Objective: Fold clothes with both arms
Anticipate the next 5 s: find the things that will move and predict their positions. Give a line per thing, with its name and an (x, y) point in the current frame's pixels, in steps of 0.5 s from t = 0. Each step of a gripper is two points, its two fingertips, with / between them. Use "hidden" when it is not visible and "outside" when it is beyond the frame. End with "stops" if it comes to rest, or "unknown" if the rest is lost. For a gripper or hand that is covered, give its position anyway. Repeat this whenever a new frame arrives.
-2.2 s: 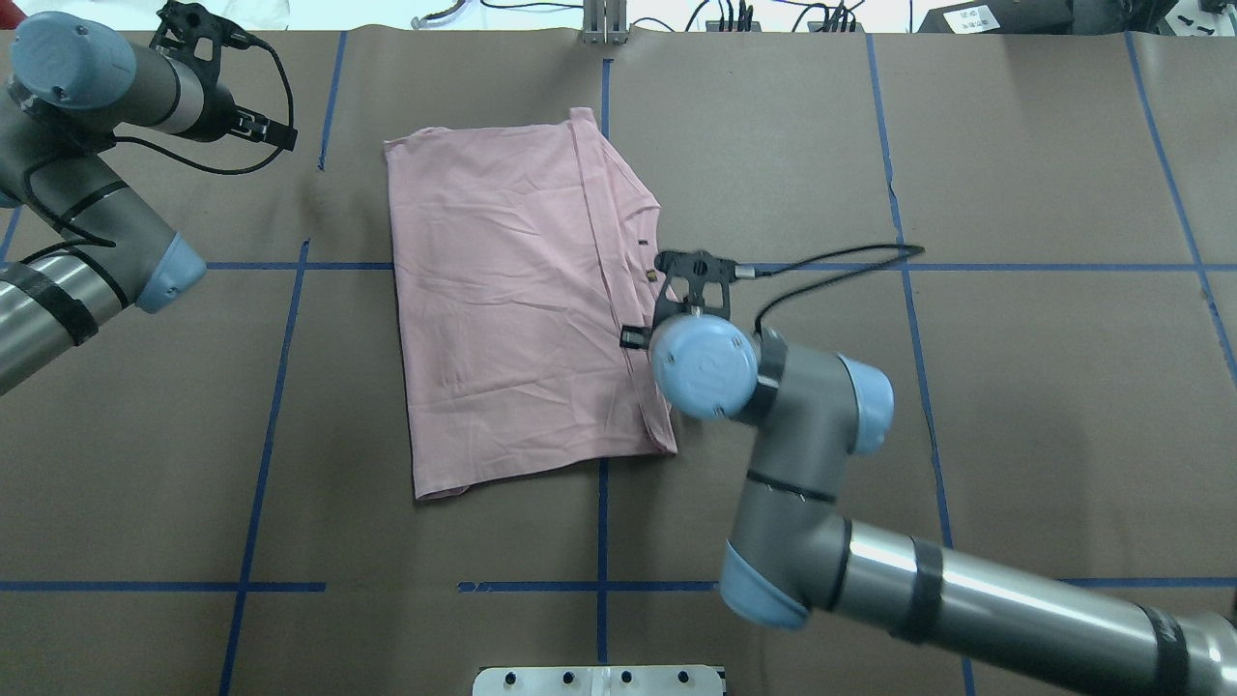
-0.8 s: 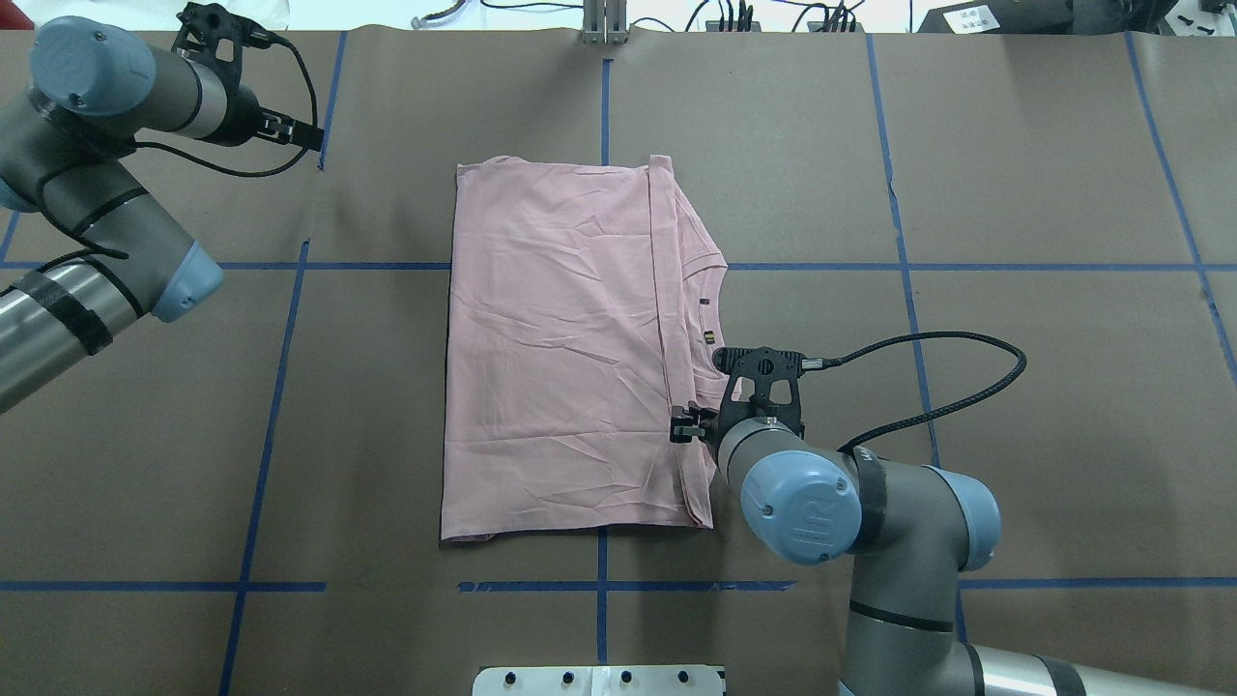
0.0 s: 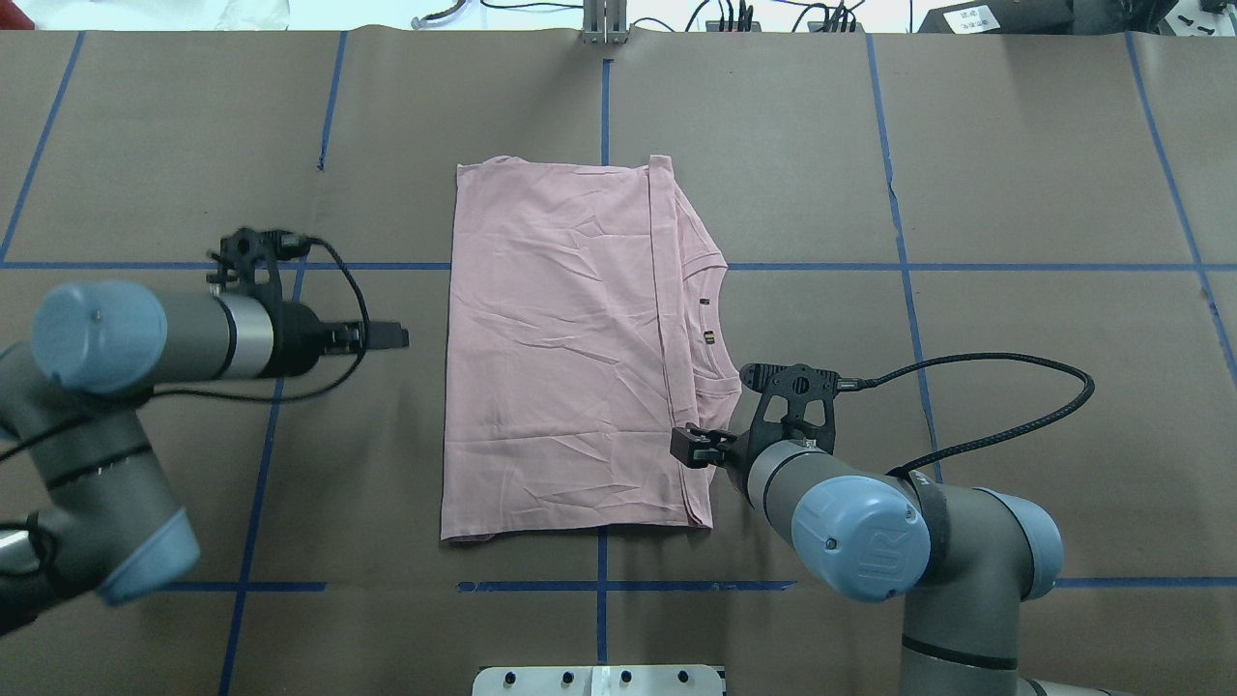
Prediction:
robot's left gripper: (347, 342)/(407, 338) (402, 475)/(455, 457) (426, 509)/(460, 494) (430, 520)/(461, 506) (440, 536)/(471, 522) (453, 535)/(466, 528) (460, 531)/(461, 531) stops
robot's right gripper: (690, 431)/(763, 437) (690, 431)/(763, 437) (690, 431)/(763, 437) (690, 431)/(764, 437) (691, 431)/(764, 437) (691, 431)/(764, 437) (682, 436)/(754, 447) (675, 466)/(726, 486) (666, 480)/(710, 497) (660, 493)/(708, 511) (656, 503)/(703, 520)

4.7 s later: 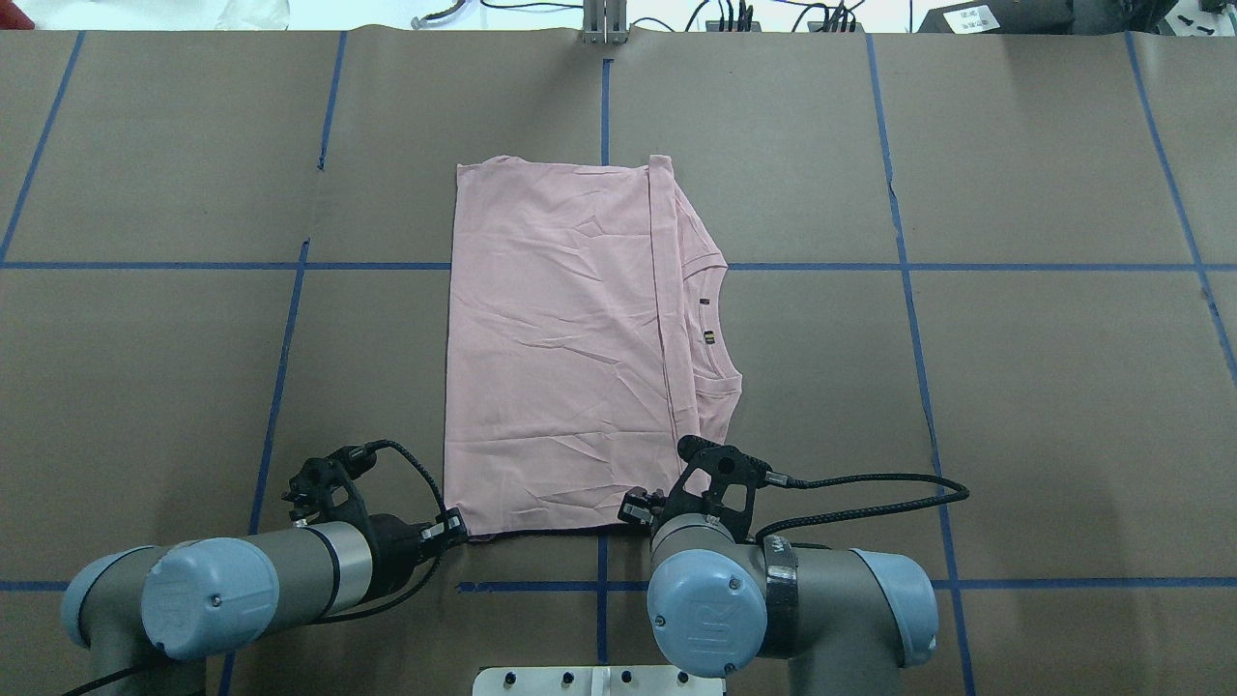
pink shirt: (578, 348) (578, 348) (578, 348) (578, 348) (578, 348) (578, 348) (579, 353) (582, 363) (582, 387) (575, 447) (576, 430)
robot's left gripper: (464, 531)/(464, 531) (463, 531)/(464, 531) (462, 532)/(463, 531) (463, 532)/(463, 531) (463, 532)/(463, 531) (463, 531)/(464, 531) (464, 531)/(465, 531) (464, 532)/(465, 531) (451, 555)/(453, 554) (444, 582)/(445, 581) (453, 459)/(454, 459)
robot's right gripper: (657, 499)/(705, 516) (655, 504)/(702, 521) (654, 504)/(700, 521) (654, 504)/(698, 521) (653, 505)/(694, 520) (656, 506)/(684, 517) (667, 503)/(669, 504) (667, 500)/(668, 500) (687, 518)/(689, 518) (718, 547)/(719, 547) (683, 450)/(684, 451)

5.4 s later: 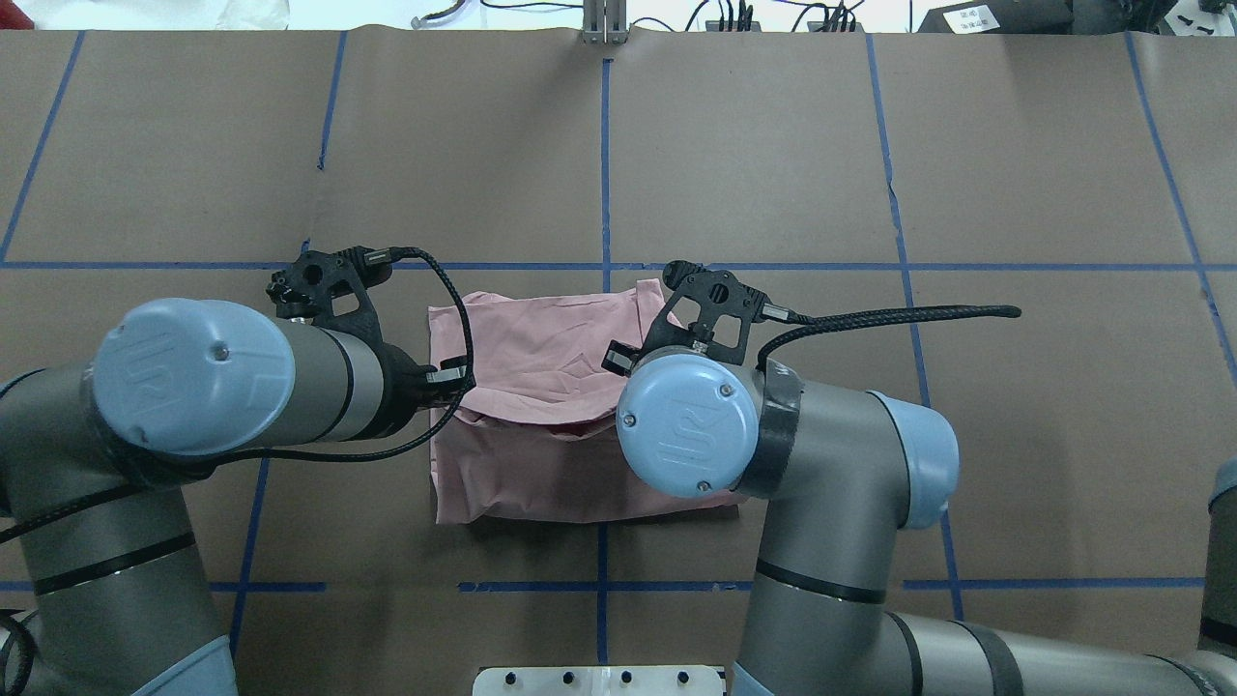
pink shirt: (578, 408) (576, 402) (574, 399) (573, 386) stops
robot's left gripper: (444, 394)/(445, 394) (447, 352)/(448, 352) (444, 340)/(445, 339) (443, 318)/(444, 318) (442, 314)/(445, 313) (415, 305)/(461, 302) (396, 296)/(467, 295) (396, 296)/(467, 295) (396, 298)/(467, 297) (400, 306)/(471, 303) (426, 380)/(497, 380)
robot's right gripper: (666, 372)/(667, 373) (647, 331)/(648, 332) (647, 320)/(648, 320) (643, 304)/(644, 305) (645, 304)/(647, 305) (614, 299)/(664, 310) (592, 310)/(662, 322) (610, 324)/(679, 327) (678, 256)/(744, 254) (679, 218)/(748, 217) (682, 221)/(754, 220)

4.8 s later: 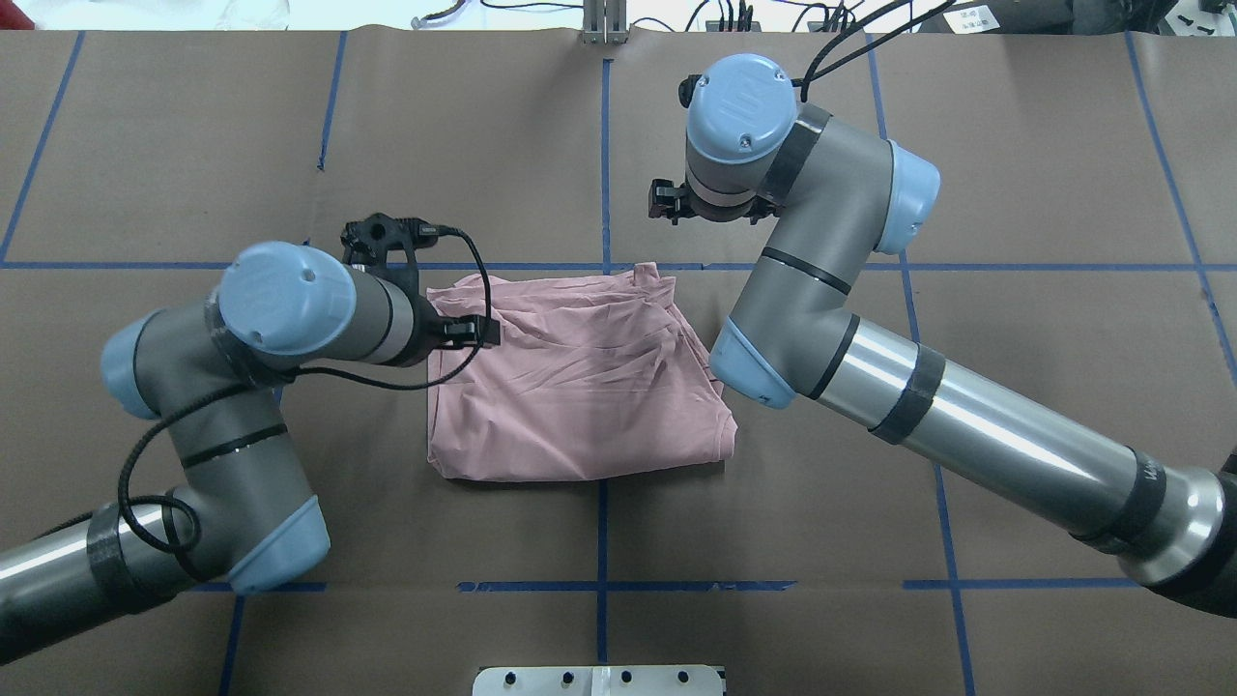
robot's left gripper: (418, 347)/(489, 345) (410, 422)/(481, 425) (370, 426)/(441, 432) (304, 351)/(376, 366) (156, 208)/(230, 242) outside outside outside outside outside outside
robot's right gripper: (677, 219)/(748, 218) (686, 223)/(758, 222) (693, 226)/(765, 225) (724, 223)/(797, 221) (856, 198)/(929, 185) (1080, 197)/(1150, 175) outside outside outside stops

